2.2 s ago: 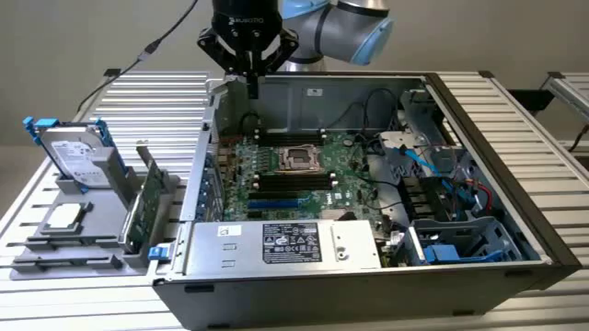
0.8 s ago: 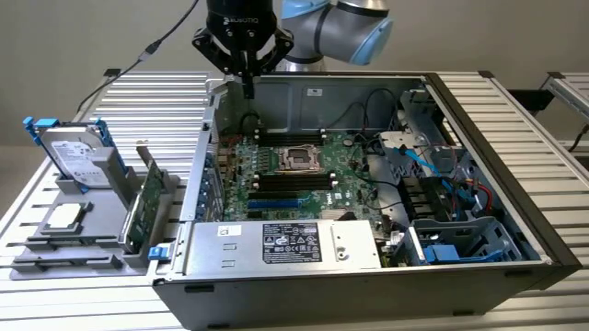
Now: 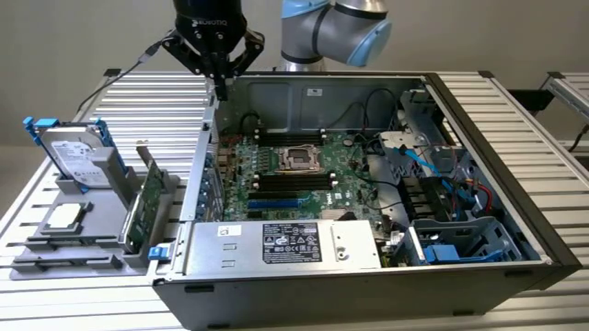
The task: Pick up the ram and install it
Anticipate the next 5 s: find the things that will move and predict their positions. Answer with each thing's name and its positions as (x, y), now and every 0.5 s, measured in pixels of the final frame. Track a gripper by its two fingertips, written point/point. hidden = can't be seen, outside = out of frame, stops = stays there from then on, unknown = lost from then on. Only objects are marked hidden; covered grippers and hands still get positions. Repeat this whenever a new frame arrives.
gripper: (222, 96)/(221, 96) (205, 98)/(205, 98) (189, 101)/(189, 101) (174, 103)/(173, 103) (158, 105)/(157, 105) (143, 107)/(142, 107) (128, 110)/(127, 110) (119, 114)/(118, 114) (113, 119)/(112, 119) (106, 124)/(106, 124) (101, 131)/(101, 130)

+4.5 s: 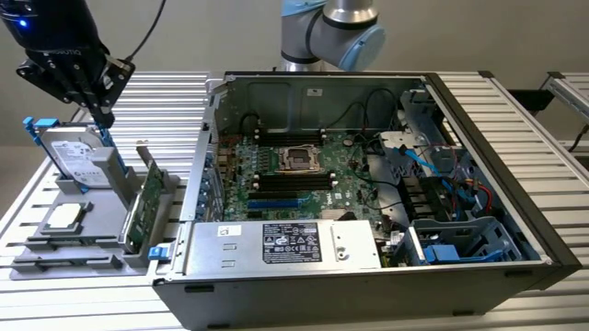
gripper: (106, 124)/(106, 124) (101, 131)/(101, 130) (96, 137)/(96, 137) (90, 143)/(90, 143) (84, 149)/(83, 149) (75, 155)/(75, 155) (67, 161)/(67, 161) (60, 168)/(60, 168) (53, 176)/(53, 176) (48, 185)/(47, 185) (42, 194)/(42, 194)

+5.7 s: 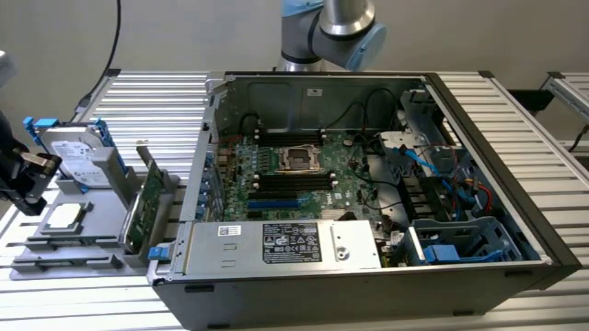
gripper: (37, 210)/(36, 210) (40, 216)/(40, 216) (43, 221)/(42, 221) stops

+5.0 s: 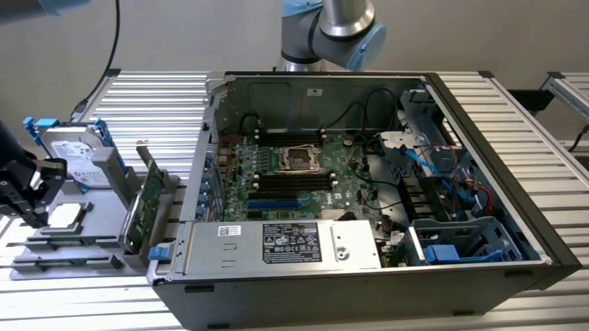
gripper: (41, 222)/(40, 222) (40, 223)/(40, 223) (41, 224)/(40, 224) (41, 226)/(40, 226) (41, 228)/(41, 228) (42, 230)/(42, 230) (43, 232)/(43, 232) (46, 234)/(45, 234) (50, 236)/(49, 236) (52, 238)/(51, 238) (53, 240)/(53, 240)

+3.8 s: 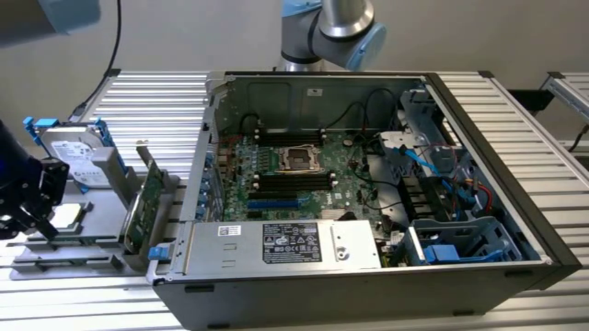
gripper: (49, 235)/(48, 235) (51, 237)/(50, 237) (53, 239)/(52, 239) (55, 241)/(54, 242) (56, 243)/(56, 244) (57, 244)/(56, 245) (57, 244)/(57, 244) (57, 243)/(56, 245) (59, 239)/(54, 250) (60, 241)/(54, 254) (62, 244)/(55, 257)

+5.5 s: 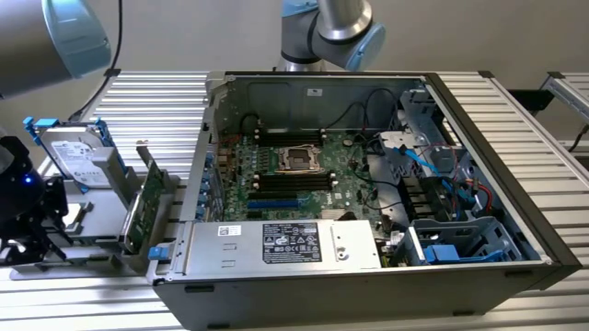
gripper: (64, 247)/(58, 260) (67, 250)/(60, 263) (69, 253)/(63, 266) (72, 256)/(65, 268) (74, 257)/(68, 270) (75, 256)/(69, 269) (74, 257)/(68, 269) (74, 257)/(68, 270) (73, 258)/(68, 269) (72, 260)/(69, 267) (71, 262)/(70, 265)

